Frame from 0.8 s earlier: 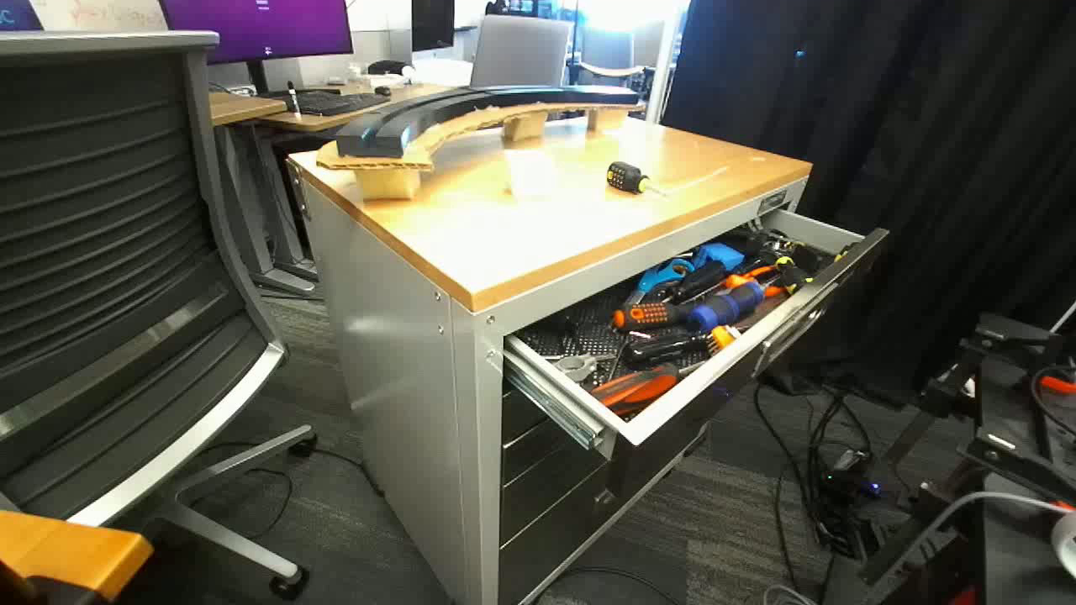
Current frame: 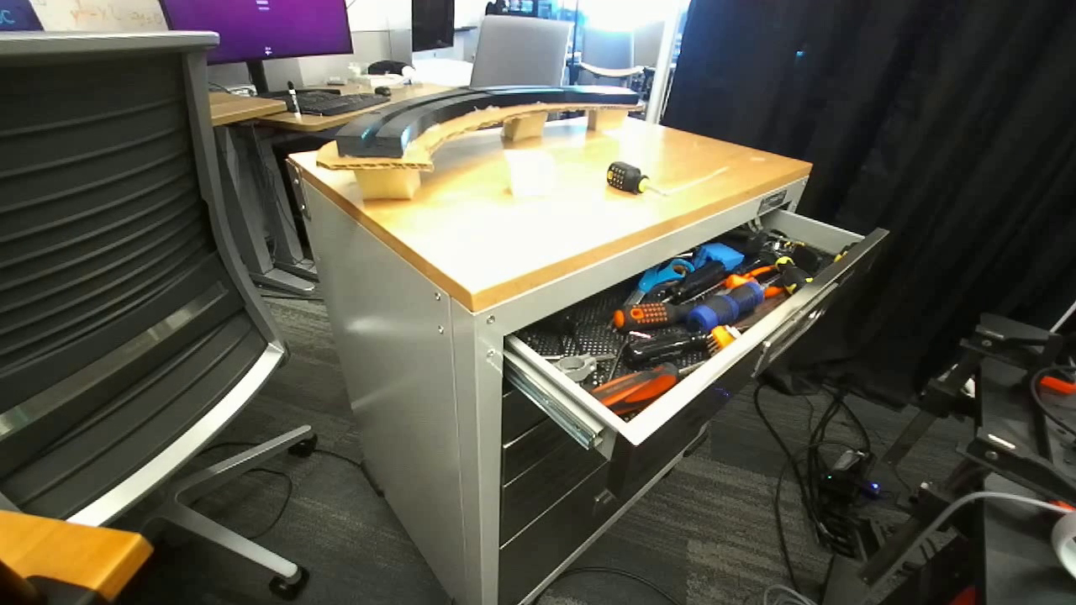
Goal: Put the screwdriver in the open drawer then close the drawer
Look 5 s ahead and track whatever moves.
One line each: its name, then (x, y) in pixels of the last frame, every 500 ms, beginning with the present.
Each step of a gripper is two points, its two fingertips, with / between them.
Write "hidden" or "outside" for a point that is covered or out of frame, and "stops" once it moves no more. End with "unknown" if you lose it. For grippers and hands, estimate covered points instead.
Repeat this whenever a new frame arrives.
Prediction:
gripper: outside outside (1040, 74)/(1052, 38) (996, 184)/(1012, 141) (995, 211)/(1015, 171) (957, 169)/(969, 122) (877, 29)/outside (851, 58)/(841, 2) (731, 132)/(709, 116) (663, 150)/(635, 146) (640, 169)/(611, 169)

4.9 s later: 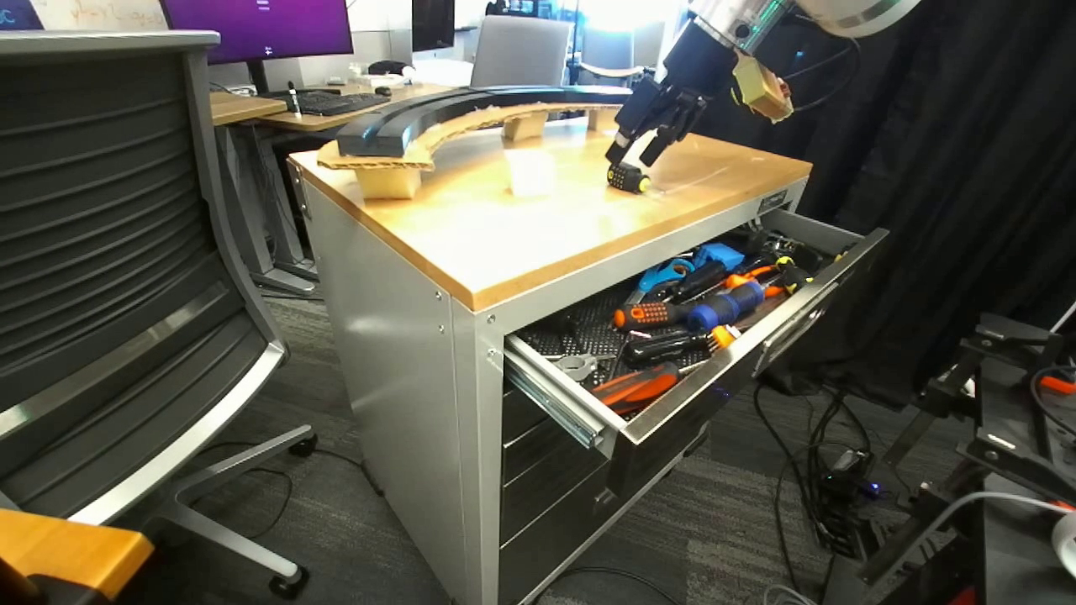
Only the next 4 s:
black and yellow stubby screwdriver: (630, 180) (656, 210) (681, 239) (703, 270) (678, 309) (678, 309) (665, 301) hidden hidden
black-fronted tool drawer: (693, 329) (693, 329) (693, 329) (693, 329) (693, 329) (693, 329) (680, 324) (651, 312) (626, 302)
gripper: (642, 166)/(612, 165) (627, 179)/(613, 179) (683, 206)/(678, 204) (691, 226)/(689, 226) (750, 259)/(750, 267) (858, 294)/(853, 303) (813, 310)/(811, 311) (757, 285)/(755, 286) (713, 267)/(711, 267)

